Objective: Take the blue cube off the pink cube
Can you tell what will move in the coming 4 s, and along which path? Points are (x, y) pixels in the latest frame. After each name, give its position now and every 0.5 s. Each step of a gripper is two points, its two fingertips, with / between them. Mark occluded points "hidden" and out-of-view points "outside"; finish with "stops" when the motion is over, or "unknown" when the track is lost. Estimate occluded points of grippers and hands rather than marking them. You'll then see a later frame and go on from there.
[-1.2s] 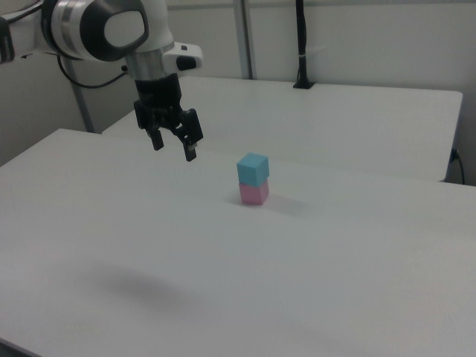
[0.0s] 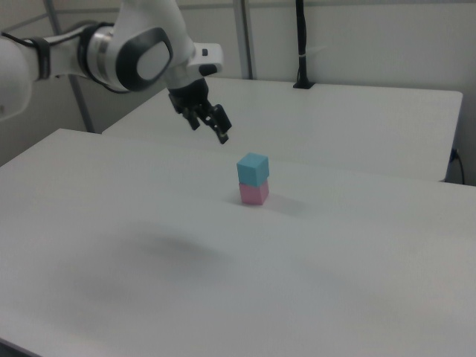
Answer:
blue cube: (253, 170) (253, 170) (254, 169) (269, 162) (289, 165) (321, 190) (346, 209) stops
gripper: (225, 142)/(199, 129) (256, 155)/(231, 146) (262, 168)/(237, 162) (261, 167)/(245, 164) (305, 168)/(287, 166) (348, 199)/(330, 197) (357, 209)/(333, 206) (338, 171)/(310, 161) (214, 152)/(187, 142)

